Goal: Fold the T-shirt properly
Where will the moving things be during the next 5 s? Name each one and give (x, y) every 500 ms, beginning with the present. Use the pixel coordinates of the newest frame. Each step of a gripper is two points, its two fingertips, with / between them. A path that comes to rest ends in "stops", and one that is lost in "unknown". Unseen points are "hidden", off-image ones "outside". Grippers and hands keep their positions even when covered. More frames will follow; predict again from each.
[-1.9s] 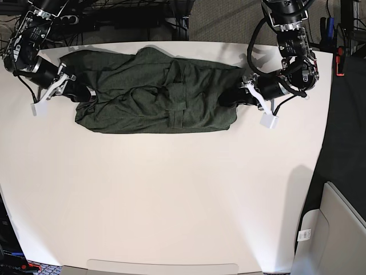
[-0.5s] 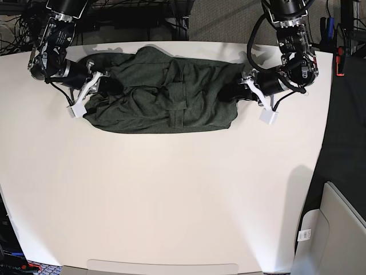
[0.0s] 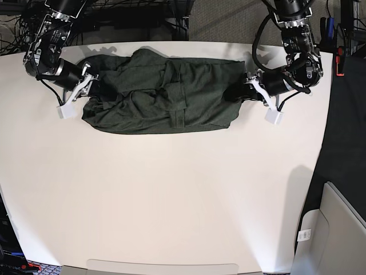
dark green T-shirt: (163, 93) (181, 95) (196, 95) (198, 96) (203, 98) (212, 100) stops
robot's left gripper: (230, 98)/(226, 97) (230, 96)/(226, 96) (228, 98)/(225, 98) (231, 97)/(224, 96) (263, 108)/(252, 108) (265, 104)/(254, 105) (274, 103)/(263, 104) (280, 106)/(268, 106) (251, 106)/(238, 103) (249, 96)/(235, 92) (230, 93)/(216, 86)
robot's right gripper: (117, 94)/(114, 94) (159, 104)/(156, 105) (197, 98)/(195, 99) (203, 105)/(201, 107) (213, 115)/(211, 117) (229, 116)/(228, 118) (241, 98)/(235, 107) (217, 121)/(210, 130) (176, 137)/(167, 143) (175, 135)/(166, 141) (174, 119)/(166, 125)

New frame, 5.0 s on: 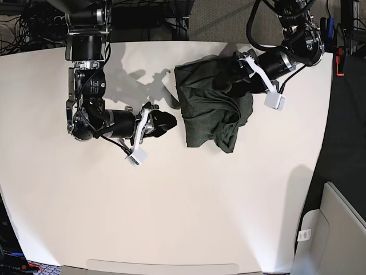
robot's left gripper: (230, 93)/(216, 86) (229, 92)/(215, 82) (229, 90)/(216, 81) (232, 91)/(218, 82) (256, 95)/(242, 89) (269, 98)/(255, 93) (261, 107)/(247, 101) (262, 100)/(248, 95) (276, 98)/(262, 94) (260, 117)/(246, 111) (260, 130)/(249, 128)
robot's right gripper: (174, 119)/(166, 125) (190, 103)/(183, 111) (191, 94)/(186, 100) (209, 77)/(206, 84) (236, 75)/(233, 82) (218, 106)/(215, 112) (207, 136)/(202, 143) (227, 118)/(222, 125) (253, 106)/(249, 113) (221, 140)/(216, 146) (176, 131)/(172, 136)

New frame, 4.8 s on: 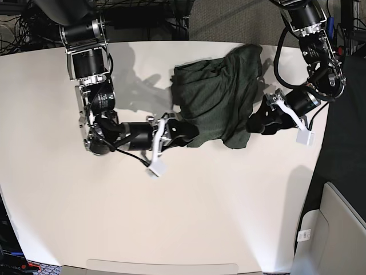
dark green T-shirt: (220, 98) (220, 98) (220, 98) (219, 98) (221, 98) (224, 96) (227, 95) (228, 95) (228, 95) (227, 96) (226, 99)
robot's left gripper: (261, 130)/(249, 126) (261, 130)/(250, 129) (249, 128)/(238, 127) (231, 132)/(225, 131) (244, 127)/(243, 127) (260, 134)/(258, 134) (266, 120)/(263, 120) (292, 118)/(280, 117) (276, 89)/(274, 88) (252, 59)/(251, 58) (246, 66)/(244, 65)
robot's right gripper: (196, 129)/(192, 134) (174, 131)/(169, 136) (176, 131)/(171, 136) (176, 131)/(171, 136) (176, 131)/(171, 136) (176, 131)/(172, 136) (177, 131)/(173, 136) (175, 140)/(170, 145) (204, 165)/(198, 172) (210, 154)/(208, 157) (205, 127)/(203, 130)

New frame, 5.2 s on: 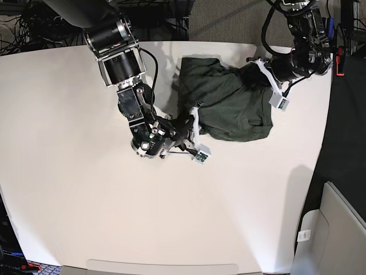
dark green T-shirt: (225, 101) (220, 106) (215, 111) (216, 111) (216, 111) (216, 111) (216, 111) (216, 112) (214, 117) (190, 137) (151, 155)
robot's left gripper: (248, 80)/(247, 79) (255, 102)/(253, 102) (251, 122)/(250, 121) (280, 100)/(278, 99) (267, 78)/(265, 78) (277, 89)/(272, 87) (289, 83)/(285, 82) (289, 83)/(285, 82) (292, 83)/(287, 82) (305, 82)/(300, 82) (309, 81)/(305, 81)
robot's right gripper: (197, 122)/(195, 125) (170, 109)/(168, 112) (170, 95)/(168, 98) (167, 102)/(165, 105) (193, 109)/(191, 111) (220, 117)/(215, 124) (246, 76)/(243, 83) (231, 81)/(228, 88) (227, 86)/(223, 92) (206, 111)/(201, 117) (168, 131)/(162, 136)

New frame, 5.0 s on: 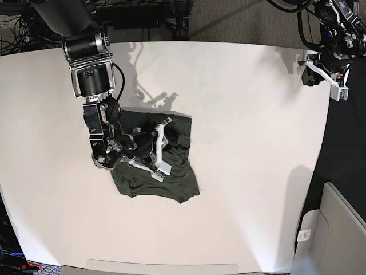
dark green T-shirt: (151, 155) (136, 155) (121, 154) (112, 154) stops
robot's left gripper: (309, 81)/(305, 81) (310, 80)/(305, 80) (310, 81)/(306, 81) (309, 81)/(304, 81) (312, 60)/(309, 60) (313, 20)/(309, 20) (288, 5)/(284, 4) outside (245, 6)/(242, 6) (223, 3)/(221, 3) (208, 2)/(206, 2)
robot's right gripper: (168, 131)/(162, 136) (127, 142)/(121, 147) (133, 127)/(127, 134) (84, 107)/(78, 113) (49, 77)/(44, 80) (47, 24)/(43, 26) outside outside outside (136, 8)/(133, 9) (144, 10)/(140, 11)

